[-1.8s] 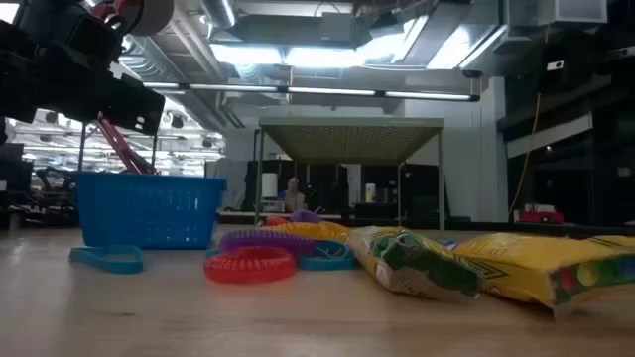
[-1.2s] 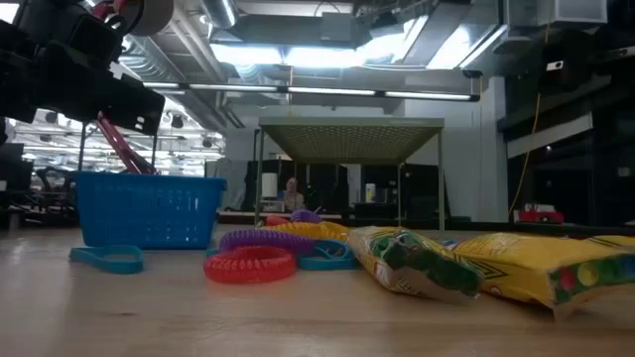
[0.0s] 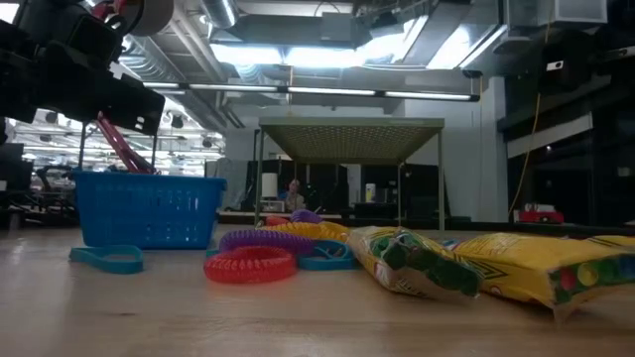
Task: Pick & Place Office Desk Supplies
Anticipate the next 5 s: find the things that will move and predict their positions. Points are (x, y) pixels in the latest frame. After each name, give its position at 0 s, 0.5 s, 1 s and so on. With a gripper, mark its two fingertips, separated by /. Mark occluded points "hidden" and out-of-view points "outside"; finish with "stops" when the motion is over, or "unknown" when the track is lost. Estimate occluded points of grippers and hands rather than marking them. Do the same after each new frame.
left gripper: (147, 102)/(151, 111) (156, 92)/(161, 102) (167, 82)/(174, 93) (189, 72)/(193, 89) (203, 68)/(203, 89) (204, 73)/(201, 95) (204, 73)/(201, 95) (205, 74)/(202, 97) (210, 37)/(207, 49) (214, 0)/(212, 0) outside
right gripper: outside outside outside outside outside (541, 18)/(522, 59) (510, 33)/(499, 84) (507, 79)/(508, 108) (513, 50)/(512, 83) (509, 10)/(507, 46) (472, 0)/(469, 7)

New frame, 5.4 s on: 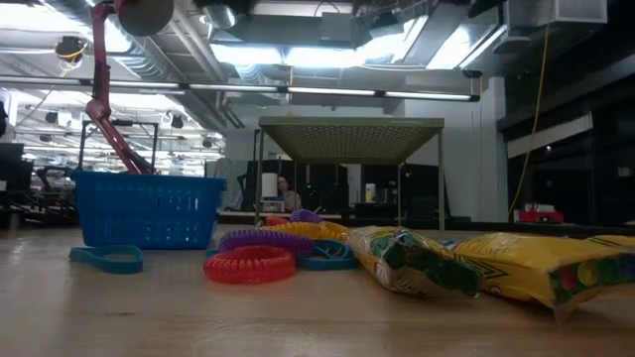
yellow crayon packet: (607, 256) (607, 256) (607, 256) (607, 256) (607, 256) (604, 250) (585, 223) (567, 196) (574, 72) hidden hidden
right gripper: outside outside outside outside (568, 141)/(631, 125) (563, 225)/(627, 208) (529, 211)/(587, 196) (496, 196)/(547, 183) (503, 89)/(549, 67) outside outside

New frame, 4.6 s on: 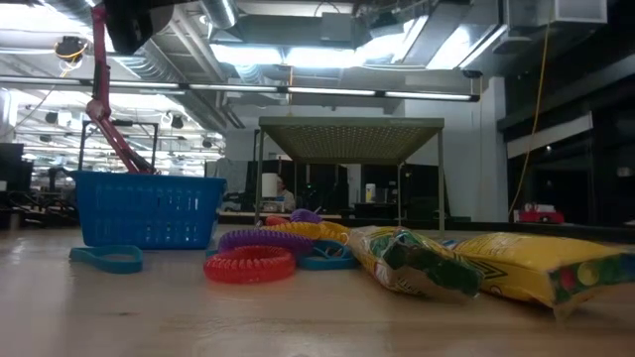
yellow packet with coloured dots: (547, 271) (547, 271) (547, 271) (547, 271) (547, 271) (547, 271) (547, 271) (545, 271) (567, 206) (594, 126) (622, 46)
left gripper: outside (214, 0)/(219, 6) (218, 0)/(223, 9) (218, 0)/(223, 3) outside (181, 19)/(186, 45) (149, 12)/(153, 37) (135, 13)/(140, 37) stops
right gripper: outside outside outside outside outside (460, 143)/(531, 201) (470, 196)/(541, 228) (456, 245)/(533, 255) (495, 192)/(559, 198) (550, 115)/(595, 120) (605, 38)/(631, 42)

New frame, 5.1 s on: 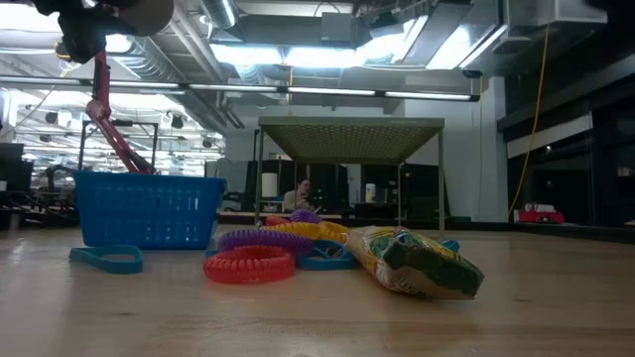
yellow and green packet: (413, 262) (413, 262) (413, 262) (413, 262) (413, 262) (413, 262) (413, 262) (410, 262) (399, 259) (409, 189) (518, 41)
right gripper: outside outside outside outside outside outside (351, 150)/(411, 173) (341, 214)/(425, 234) (356, 256)/(420, 261) (398, 191)/(425, 191) (508, 44)/(532, 44)

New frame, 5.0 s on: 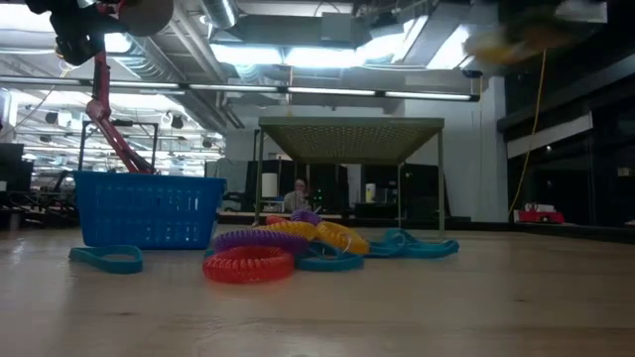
left gripper: (122, 1)/(128, 28) (125, 1)/(131, 29) (127, 2)/(133, 30) (127, 2)/(133, 30) (127, 2)/(133, 30) outside outside outside (291, 162)/(304, 153) (285, 185)/(294, 178) (286, 177)/(293, 171)

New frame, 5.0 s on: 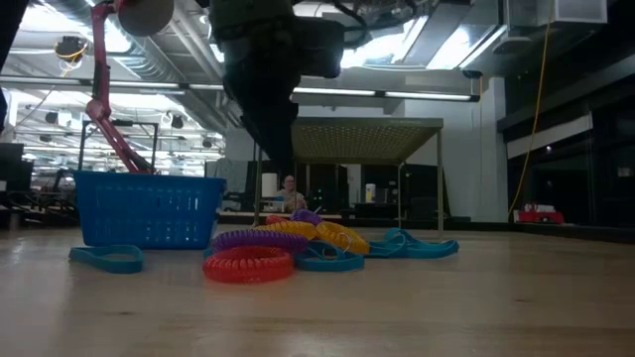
yellow coil keychain: (286, 232) (286, 232) (286, 232) (282, 231) (305, 225) (361, 144) (326, 76) (245, 74) (180, 126) hidden hidden
yellow coil keychain: (340, 237) (340, 237) (340, 237) (340, 237) (343, 231) (385, 236) (395, 238) stops
left gripper: (286, 177)/(293, 171) (270, 214)/(277, 206) (265, 232)/(272, 224) (265, 231)/(271, 228) (292, 214)/(298, 211) (335, 134)/(343, 131) (294, 73)/(301, 70) (214, 71)/(220, 68) (127, 102)/(133, 106) (61, 64)/(66, 85) (22, 42)/(26, 72)

